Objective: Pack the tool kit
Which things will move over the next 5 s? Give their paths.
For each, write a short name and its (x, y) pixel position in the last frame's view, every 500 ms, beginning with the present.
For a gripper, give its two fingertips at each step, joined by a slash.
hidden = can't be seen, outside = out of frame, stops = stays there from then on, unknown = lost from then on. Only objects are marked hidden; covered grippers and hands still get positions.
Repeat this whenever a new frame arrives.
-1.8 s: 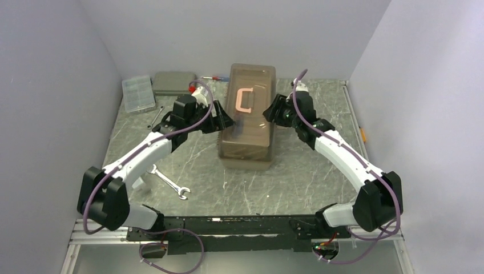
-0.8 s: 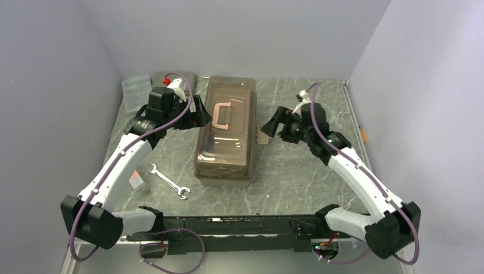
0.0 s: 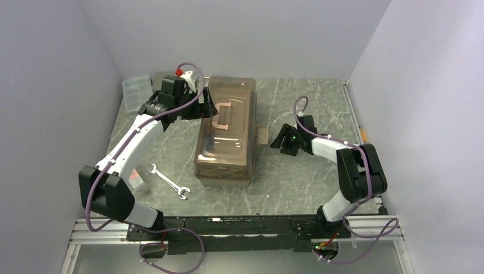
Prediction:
robot's right gripper: (271, 146)/(280, 150) (260, 130)/(267, 134) (257, 128)/(264, 132) (263, 123)/(266, 131) (263, 128)/(262, 138) (257, 128)/(256, 135) (255, 126)/(253, 136) (255, 128)/(254, 136) (257, 127)/(256, 135) stops

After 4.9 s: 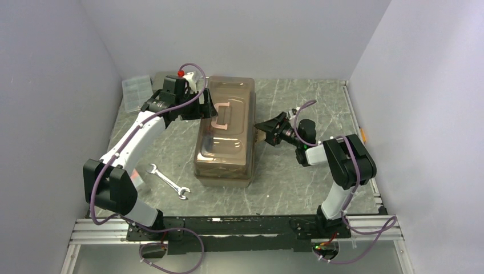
translucent brown toolbox with pink handle: (225, 131) (225, 131) (225, 131) (225, 131) (224, 131) (222, 131) (222, 131) (222, 131) (226, 129) (237, 118) (257, 94)
robot's left gripper: (198, 115)/(217, 114) (198, 115)/(216, 114) (198, 115)/(216, 114) (198, 115)/(216, 113) (198, 116)/(216, 114) (198, 118)/(216, 116) (179, 110)/(201, 109) (174, 153)/(194, 158) (183, 172)/(199, 175) (221, 161)/(232, 165) (260, 116)/(275, 118)
robot's right gripper: (255, 125)/(256, 133) (257, 124)/(259, 128) (256, 125)/(256, 126) (269, 124)/(269, 124) (259, 132)/(259, 132) (264, 126)/(264, 127) (273, 121)/(286, 126) (259, 155)/(273, 149) (250, 174)/(266, 167) (268, 165)/(288, 165) (285, 160)/(306, 164)

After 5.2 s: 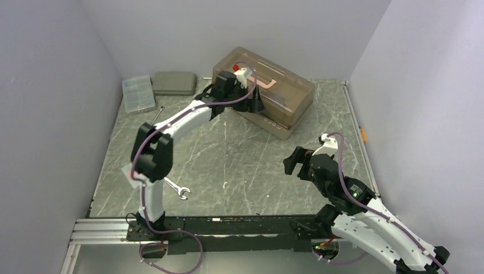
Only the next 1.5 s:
robot's left gripper: (250, 106)/(266, 109) (196, 124)/(217, 130) (156, 149)/(179, 147) (141, 147)/(164, 144)
robot's right gripper: (285, 160)/(307, 163) (284, 148)/(306, 149) (303, 140)/(324, 144) (311, 137)/(331, 142)

